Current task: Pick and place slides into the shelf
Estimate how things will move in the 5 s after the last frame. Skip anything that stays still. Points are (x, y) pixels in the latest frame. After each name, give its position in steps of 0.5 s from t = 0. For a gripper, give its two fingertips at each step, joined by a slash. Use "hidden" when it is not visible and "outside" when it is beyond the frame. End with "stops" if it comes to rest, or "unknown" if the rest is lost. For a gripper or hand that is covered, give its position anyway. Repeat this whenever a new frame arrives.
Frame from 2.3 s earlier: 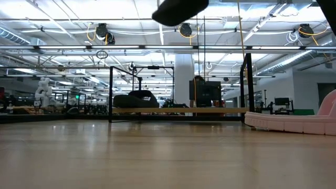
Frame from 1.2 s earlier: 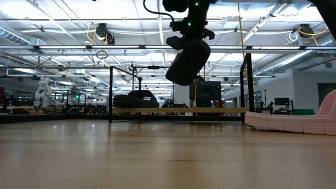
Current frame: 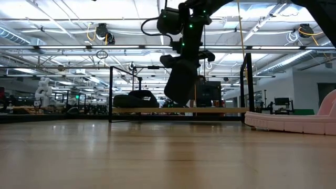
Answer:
black slide sandal: (182, 82) (177, 85) (173, 87) (168, 90) (167, 93) (166, 96) (165, 97) stops
robot's right gripper: (187, 78)/(187, 78) (187, 83)/(187, 83) (182, 83)/(182, 83) (179, 83)/(180, 83) (178, 90)/(179, 90) (175, 90)/(177, 90) (171, 90)/(177, 90) (168, 88)/(174, 89) (166, 86)/(172, 88) (163, 78)/(169, 80) outside/(159, 4)

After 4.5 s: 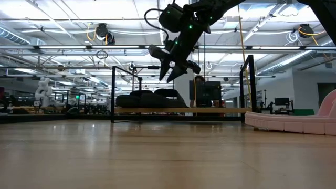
robot's left gripper: outside outside outside outside outside outside outside (191, 35)/(194, 27) (188, 26)/(192, 17) (195, 20)/(199, 9) (196, 19)/(199, 9)
robot's right gripper: (163, 78)/(169, 80) outside/(159, 4) outside outside outside outside outside outside outside outside outside

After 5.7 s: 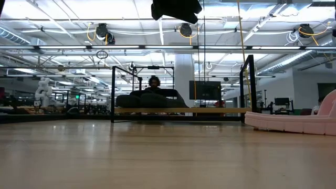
pink slide sandal: (312, 118) (312, 118) (312, 118) (312, 118) (311, 118) (303, 117) (299, 117) (298, 117) (298, 117) (295, 117) (289, 117)
robot's left gripper: (195, 20)/(199, 12) (195, 20)/(199, 12) (196, 20)/(199, 12) (196, 20)/(199, 12) (196, 21)/(199, 12) (196, 20)/(199, 12) (196, 20)/(199, 12) (200, 16)/(204, 6) (200, 16)/(204, 6) (200, 19)/(204, 10) (200, 19)/(204, 9)

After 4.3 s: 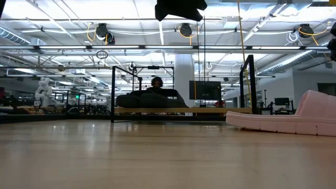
pink slide sandal: (298, 117) (291, 117) (287, 117) (286, 117) (283, 118) (283, 118) (280, 118) (274, 117) (271, 116) (268, 116) (267, 116)
robot's right gripper: outside outside (324, 93)/(335, 102) (321, 97)/(329, 104) (320, 98)/(327, 104) (316, 95)/(329, 106) (305, 100)/(318, 111) (295, 97)/(308, 108) (287, 95)/(299, 106) (282, 96)/(294, 107) (283, 99)/(289, 104)

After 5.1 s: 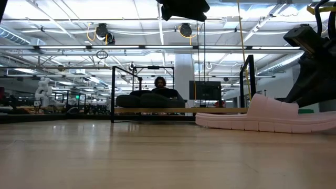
pink slide sandal: (267, 116) (267, 113) (269, 106) (273, 87) (265, 30) (250, 20) (223, 3) (219, 2) (211, 2) (187, 2) (181, 11)
robot's left gripper: (204, 18)/(207, 10) (204, 18)/(208, 10) outside outside outside outside outside outside outside outside outside
robot's right gripper: (285, 100)/(288, 103) (295, 100)/(295, 100) (299, 77)/(299, 77) (304, 45)/(304, 45) outside outside outside outside outside outside outside

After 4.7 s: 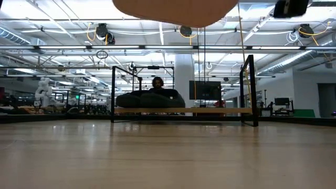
pink slide sandal: (177, 2) (184, 17) (190, 33) (195, 52) (196, 61) (197, 68) (198, 75) (198, 81) (196, 88) (197, 91) (197, 94)
robot's left gripper: outside (184, 6)/(184, 6) (186, 29)/(186, 29) (195, 43)/(195, 43) (198, 49)/(198, 49) (194, 60)/(194, 60) (197, 61)/(197, 61) (196, 67)/(196, 67) (196, 74)/(196, 74) (196, 77)/(196, 77) (198, 86)/(198, 86)

